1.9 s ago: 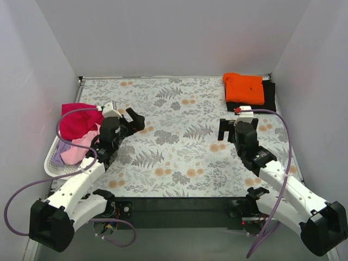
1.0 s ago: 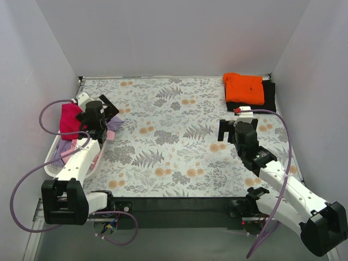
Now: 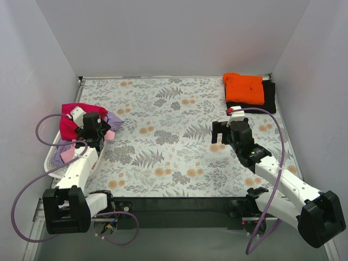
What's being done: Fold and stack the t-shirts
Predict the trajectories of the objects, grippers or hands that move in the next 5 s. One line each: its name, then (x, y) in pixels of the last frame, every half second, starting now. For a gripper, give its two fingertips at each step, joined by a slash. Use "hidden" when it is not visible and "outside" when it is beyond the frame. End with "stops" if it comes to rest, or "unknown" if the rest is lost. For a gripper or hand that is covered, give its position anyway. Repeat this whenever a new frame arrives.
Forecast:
pink t-shirt: (86, 146) (90, 140) (167, 91) (180, 139) (183, 148) (183, 148) (183, 149) (182, 149) (184, 148) (194, 146) (202, 144)
robot's left gripper: (93, 134)/(102, 125) (97, 120)/(99, 119) (152, 78)/(154, 78) (158, 133)/(168, 130) (158, 138)/(168, 137) (165, 144)/(175, 146) (171, 165)/(181, 169) (173, 164)/(180, 167) (173, 160)/(175, 160) (148, 130)/(150, 130) (171, 161)/(173, 161)
robot's right gripper: (212, 131)/(233, 129) (213, 131)/(233, 128) (216, 129)/(237, 127) (213, 130)/(233, 128) (193, 147)/(208, 141) (184, 157)/(195, 151) (187, 153)/(192, 151) (189, 152)/(191, 151) (191, 150)/(193, 150) (215, 127)/(217, 127) (209, 129)/(225, 126)

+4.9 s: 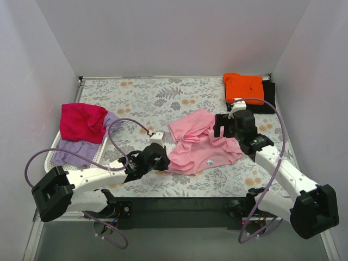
pink t-shirt: (202, 144) (200, 145) (199, 145) (198, 146) (198, 146) (195, 141) (197, 142) (195, 134) (193, 125) (191, 117) (188, 108)
robot's left gripper: (168, 160)/(170, 160) (185, 165)/(189, 167) (185, 135)/(201, 141) (177, 131)/(193, 135) (178, 134)/(188, 137) (174, 131)/(176, 131) (145, 128)/(153, 125) (144, 150)/(159, 143) (156, 151)/(167, 147) (158, 150)/(161, 149) (150, 126)/(151, 125)
robot's right gripper: (214, 127)/(230, 125) (194, 156)/(206, 151) (194, 159)/(206, 155) (190, 162)/(200, 158) (187, 160)/(193, 157) (194, 156)/(195, 155) (218, 138)/(219, 138) (219, 141)/(220, 140) (217, 142)/(219, 141) (217, 141)/(219, 141) (223, 136)/(225, 136)

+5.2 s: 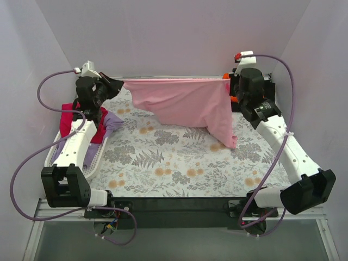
pink t-shirt: (188, 104) (166, 107) (136, 120) (134, 121) stops
robot's left gripper: (120, 82)/(122, 81) (109, 73)/(111, 72) (118, 104)/(120, 103) (118, 112)/(119, 111) (118, 115)/(119, 114) (119, 116)/(120, 115) (120, 117)/(121, 116) stops
robot's right gripper: (235, 81)/(237, 81) (268, 75)/(271, 75) (217, 111)/(223, 109) (161, 113)/(169, 107) (147, 119)/(154, 114) (139, 127)/(146, 121) (139, 124)/(145, 120) (140, 131)/(145, 126) (138, 125)/(144, 120) (137, 126)/(143, 122) (138, 127)/(142, 123)

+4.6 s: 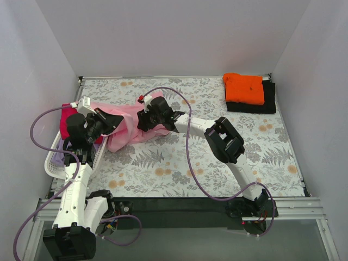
pink t-shirt: (134, 121) (134, 121) (134, 121) (147, 115) (168, 116) (187, 133) (192, 120) (189, 104) (190, 109) (191, 119) (191, 125)
robot's left gripper: (121, 117)/(123, 116) (122, 117)/(123, 116) (122, 117)/(123, 116) (120, 116)/(122, 115) (123, 107)/(124, 107) (127, 98)/(128, 99) (129, 93)/(130, 92) (134, 50)/(135, 49) (131, 68)/(132, 67) (135, 130)/(137, 129) (130, 136)/(137, 132)
robot's right gripper: (138, 127)/(143, 123) (138, 127)/(142, 124) (141, 128)/(142, 127) (161, 117)/(162, 116) (221, 89)/(223, 88) (286, 90)/(289, 89) (244, 72)/(247, 71) (236, 32)/(238, 31) (250, 62)/(252, 62) (235, 127)/(236, 126) (231, 148)/(233, 147)

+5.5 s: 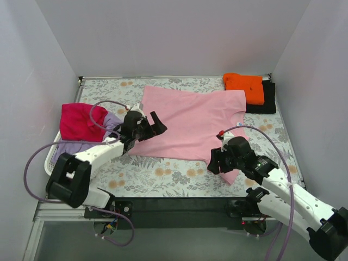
pink t-shirt: (191, 127) (191, 127) (190, 131) (188, 138) (185, 141) (182, 144) (179, 145) (176, 143) (175, 139) (178, 135) (181, 132)
robot's left gripper: (151, 133)/(166, 127) (162, 132)/(178, 127) (161, 134)/(177, 130) (154, 143)/(170, 138) (146, 151)/(162, 146) (151, 135)/(168, 130) (152, 138)/(169, 134) (149, 139)/(166, 134) (147, 137)/(164, 132) (152, 133)/(168, 129) (157, 125)/(173, 121)
robot's right gripper: (208, 167)/(217, 164) (203, 168)/(210, 165) (203, 170)/(204, 170) (200, 184)/(201, 184) (192, 184)/(204, 177) (205, 132)/(223, 130) (203, 121)/(218, 119) (189, 115)/(202, 113) (183, 111)/(196, 108) (194, 114)/(208, 112) (197, 106)/(210, 104)

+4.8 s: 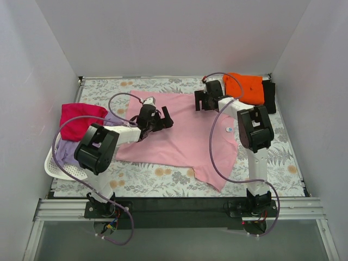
robot's left gripper: (156, 126)/(173, 122) (150, 110)/(168, 106) (121, 142)/(138, 131) (116, 162)/(131, 147) (116, 164)/(128, 150) (116, 160)/(122, 153) (120, 156)/(121, 155) (124, 152)/(126, 150) (126, 150)/(128, 148) stops
robot's right gripper: (197, 108)/(210, 106) (194, 101)/(207, 98) (206, 112)/(221, 108) (212, 116)/(229, 112) (212, 117)/(229, 113) (212, 117)/(228, 113) (212, 117)/(229, 113) (210, 136)/(225, 133) (213, 175)/(227, 174) (214, 190)/(228, 189) (217, 186)/(225, 185)

